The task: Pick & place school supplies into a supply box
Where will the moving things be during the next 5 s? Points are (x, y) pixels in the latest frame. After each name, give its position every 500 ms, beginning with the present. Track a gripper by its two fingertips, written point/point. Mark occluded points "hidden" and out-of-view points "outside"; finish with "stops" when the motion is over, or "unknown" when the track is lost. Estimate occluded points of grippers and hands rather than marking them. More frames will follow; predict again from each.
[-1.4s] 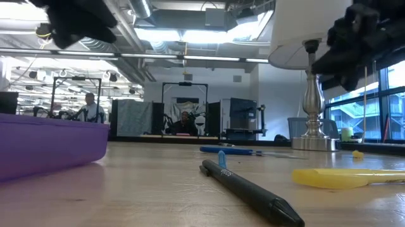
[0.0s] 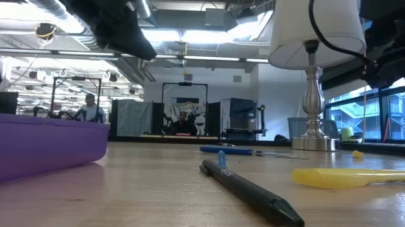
robot's left gripper: (151, 58)/(154, 56) (150, 61)/(151, 58) (146, 65)/(147, 63) (146, 65)/(147, 63) (146, 65)/(146, 63) (146, 66)/(146, 64) (144, 67)/(144, 66) (148, 60)/(147, 56) outside outside outside
robot's right gripper: outside outside outside outside outside outside outside (339, 57)/(341, 60) outside outside outside

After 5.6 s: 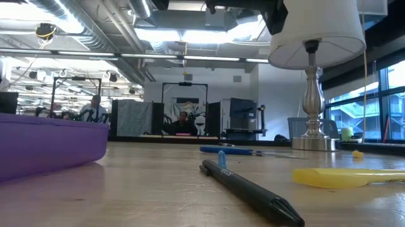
dark pen: hidden hidden (131, 22) (41, 63) (29, 104) hidden hidden hidden hidden hidden hidden
robot's left gripper: outside outside (145, 17)/(144, 14) (26, 70)/(26, 67) outside outside (6, 107)/(3, 93) outside outside outside (176, 70)/(152, 63)
robot's right gripper: outside outside/(207, 4) (252, 46)/(252, 60) (252, 67)/(253, 76) (244, 70)/(247, 79) (244, 71)/(247, 79) (248, 73)/(250, 82) (261, 78)/(261, 88) (268, 85)/(268, 94) (267, 85)/(267, 93) (263, 85)/(264, 93)

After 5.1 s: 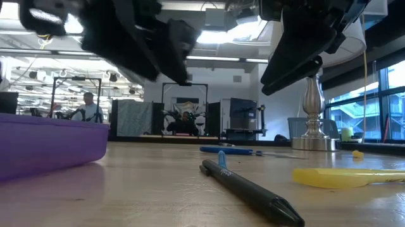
black pen with white logo: (248, 191) (251, 191) (263, 190) (267, 186) (252, 159) (209, 97) (112, 67) hidden hidden hidden hidden
robot's left gripper: (184, 80)/(159, 77) (224, 136)/(205, 141) (213, 163)/(197, 169) (187, 174)/(173, 178) (179, 175)/(172, 177) (162, 101)/(156, 100) (73, 55)/(70, 51) outside outside outside (57, 22)/outside

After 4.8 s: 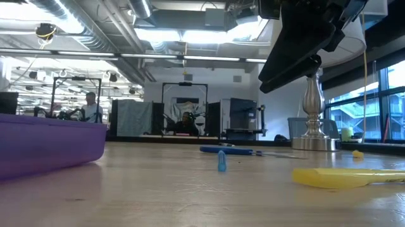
robot's left gripper: outside (113, 17)/outside (150, 43)/(142, 33) (146, 43)/(127, 21) (160, 54)/(146, 39) (167, 61)/(151, 57) (168, 62)/(154, 59) (158, 72)/(141, 70) (151, 78)/(134, 77) (149, 79)/(131, 77) (143, 81)/(124, 78)
robot's right gripper: (260, 82)/(261, 91) (252, 85)/(254, 93) (252, 86)/(254, 93) (252, 86)/(254, 93) (253, 88)/(256, 95) (329, 115)/(343, 113) (338, 124)/(354, 122) (346, 136)/(364, 135) (347, 140)/(365, 140) (348, 148)/(367, 149) (352, 159)/(371, 160)

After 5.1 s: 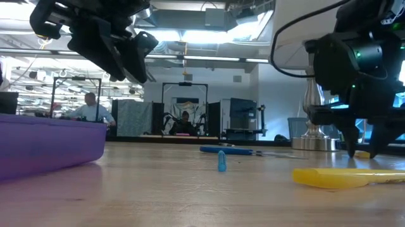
yellow highlighter: (361, 154) (353, 152) (335, 144) (272, 76) (245, 16) (215, 8) (208, 8) (204, 13) (153, 30) (72, 54) (15, 79)
robot's left gripper: (143, 81)/(124, 78) (143, 81)/(124, 78) (126, 92)/(106, 90) (155, 63)/(139, 52) (189, 11)/outside (192, 0)/outside outside outside (170, 11)/(169, 9) (72, 67)/(72, 64) outside
robot's right gripper: (354, 159)/(371, 160) (360, 159)/(367, 159) (340, 146)/(346, 146) (278, 80)/(283, 82) (246, 18)/(249, 23) (209, 4)/(212, 10) (204, 10)/(208, 15) (204, 11)/(207, 16) (203, 12)/(212, 27) (216, 54)/(223, 62) (213, 70)/(221, 75)

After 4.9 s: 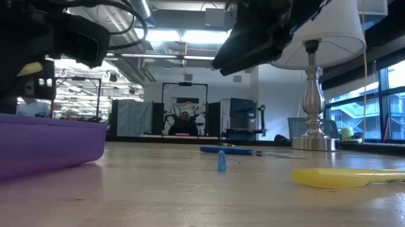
yellow highlighter: (14, 74) (18, 96) hidden hidden hidden hidden hidden hidden hidden hidden hidden
yellow highlighter: (353, 178) (353, 178) (353, 178) (353, 178) (353, 178) (353, 178) (348, 175) (330, 133) (254, 41) (214, 6) (196, 7)
robot's left gripper: outside outside outside (100, 53)/(93, 38) (107, 54)/(99, 43) (124, 63)/(119, 54) (126, 64)/(122, 55) (142, 37)/(138, 27) (152, 2)/outside outside outside
robot's right gripper: (213, 68)/(221, 74) (211, 74)/(219, 78) (211, 74)/(220, 82) (249, 73)/(245, 92) (315, 110)/(295, 121) (349, 190)/(321, 181) (331, 192)/(323, 189) (297, 136)/(293, 135) (224, 35)/(225, 35) outside outside

